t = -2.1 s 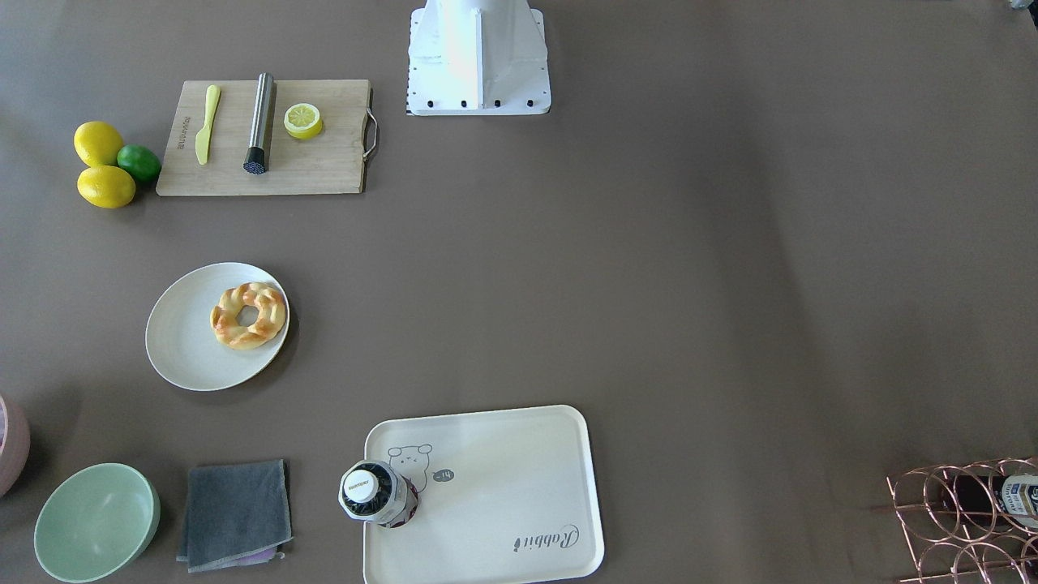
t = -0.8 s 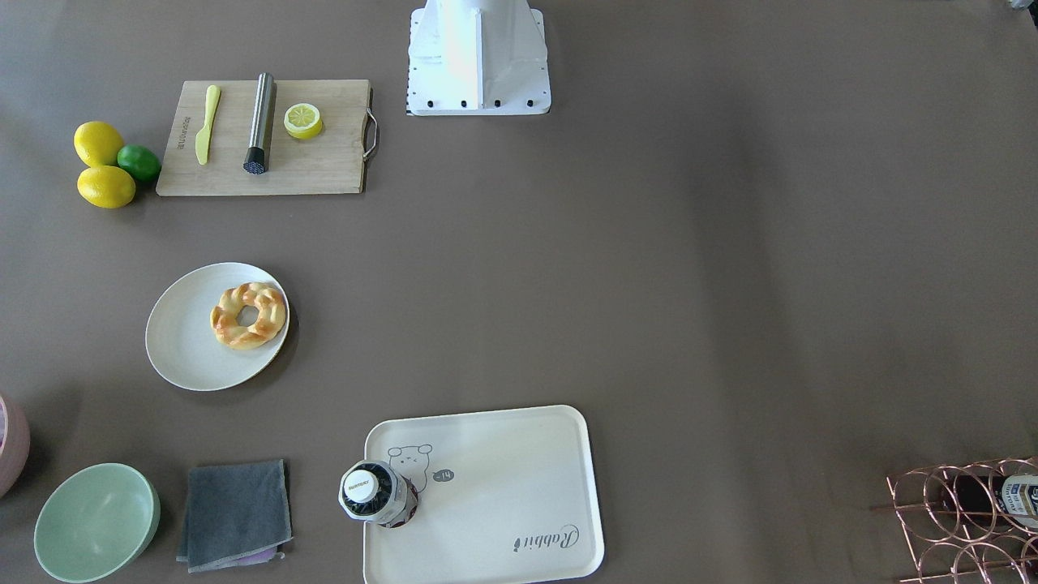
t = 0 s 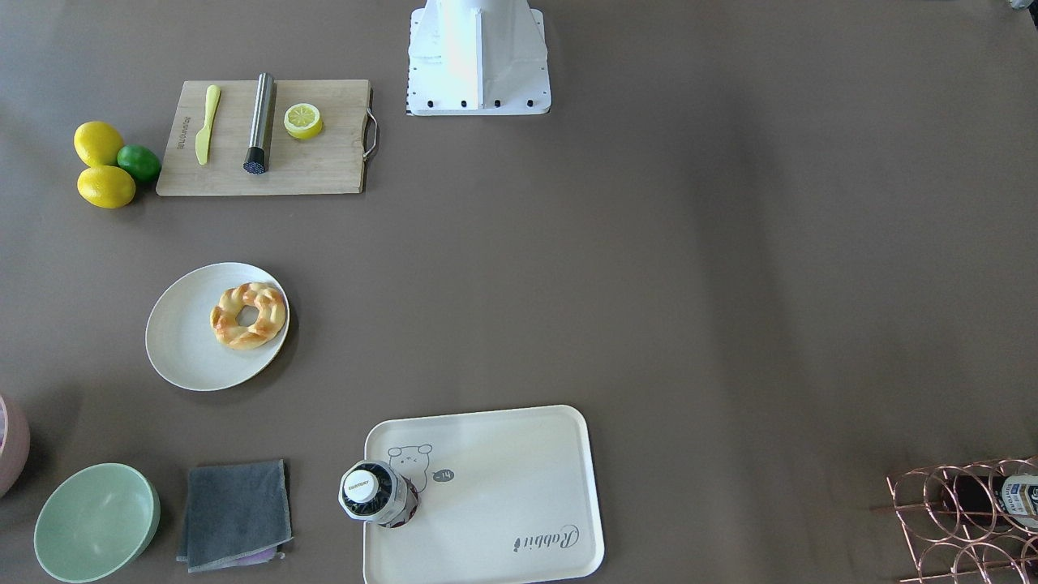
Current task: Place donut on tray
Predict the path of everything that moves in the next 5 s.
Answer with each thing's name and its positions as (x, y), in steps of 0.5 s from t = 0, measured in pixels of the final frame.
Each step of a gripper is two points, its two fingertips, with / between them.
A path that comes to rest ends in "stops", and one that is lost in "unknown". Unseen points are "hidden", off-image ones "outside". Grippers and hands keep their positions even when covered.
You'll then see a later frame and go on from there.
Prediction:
white round plate: (217, 326) (217, 326) (217, 326) (217, 326) (217, 326) (217, 326) (217, 326) (217, 326) (217, 326) (253, 324) (302, 322)
golden twisted donut: (248, 315) (248, 315) (248, 315) (248, 315) (248, 315) (248, 315) (248, 315) (248, 315) (248, 315) (283, 312) (331, 309)
robot's left gripper: outside outside outside outside outside outside/(1034, 214) stops
robot's right gripper: outside outside outside outside (60, 284)/outside (146, 291)/(84, 304) (169, 313)/(122, 321) (178, 320)/(141, 323) (171, 321)/(140, 323) (166, 320)/(164, 320) (232, 316)/(230, 317)

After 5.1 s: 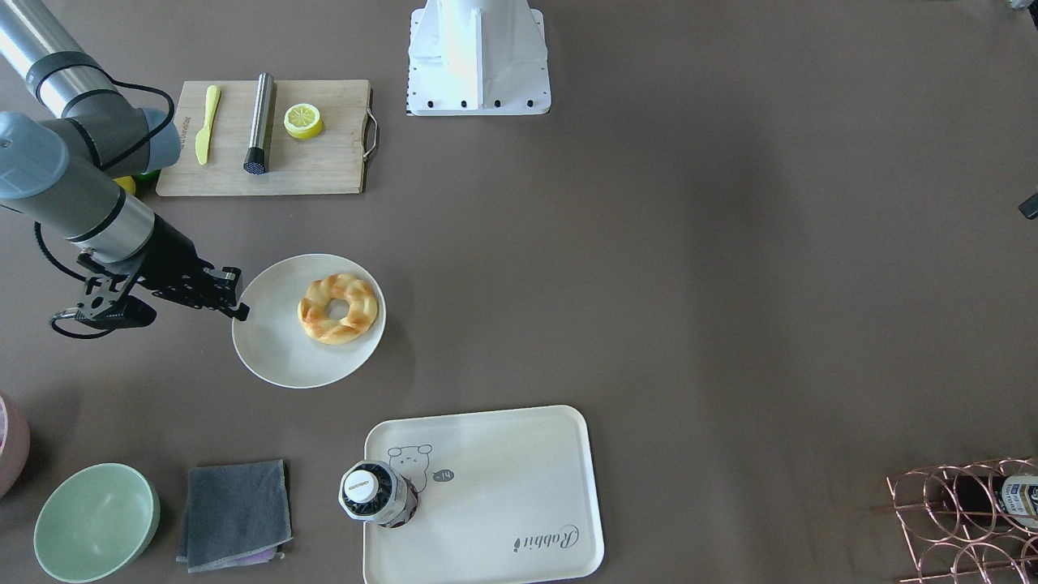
white round plate: (308, 321) (447, 285) (587, 250) (653, 233) (671, 230) (681, 234) (690, 238) (692, 240) (692, 241) (693, 246) (693, 251)
golden twisted donut: (337, 308) (473, 275) (609, 242) (674, 227) (691, 224) (700, 228) (709, 233) (711, 234) (712, 235) stops
robot's left gripper: outside/(1027, 215) (1029, 244)/(983, 225) (950, 248)/(909, 232) (877, 262)/(839, 252) (823, 248)/(789, 238) (784, 242)/(756, 235) (773, 241)/(753, 235) (769, 240)/(756, 237) stops
robot's right gripper: (250, 315)/(248, 315) (420, 290)/(418, 290) (544, 236)/(542, 236) (582, 212)/(580, 212) (596, 214)/(594, 214) (610, 216)/(608, 216) (613, 219)/(611, 218) (613, 220)/(611, 220) (613, 221)/(611, 221) (614, 221)/(612, 221) (628, 218)/(596, 217)

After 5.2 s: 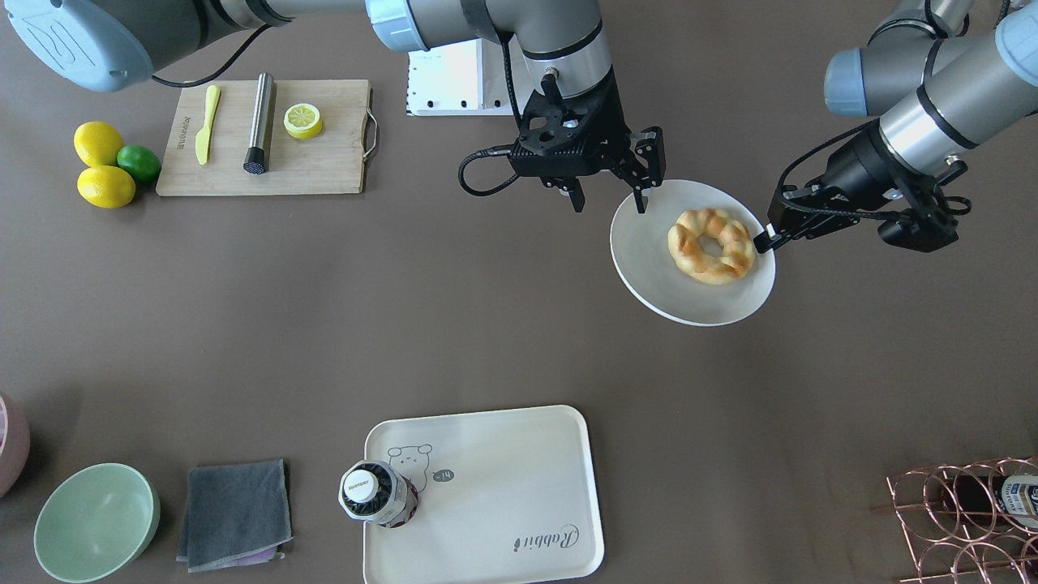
white round plate: (693, 253) (682, 341) (649, 458) (578, 508) (544, 512) (521, 508) (498, 503) stops
golden twisted donut: (710, 245) (701, 329) (667, 441) (596, 491) (561, 495) (537, 489) (513, 483) stops
robot's left gripper: (761, 250)/(759, 250) (752, 325)/(750, 325) (723, 434)/(721, 434) (647, 486)/(645, 487) (580, 470)/(578, 470) (571, 465)/(549, 472) (684, 443)/(625, 456) (868, 382)/(808, 384) outside/(1016, 323) outside outside
robot's right gripper: (639, 209)/(585, 209) (603, 200)/(532, 202) (460, 253)/(388, 254) (272, 304)/(195, 315) (116, 311)/(34, 331) (40, 302)/outside (6, 293)/outside outside outside stops

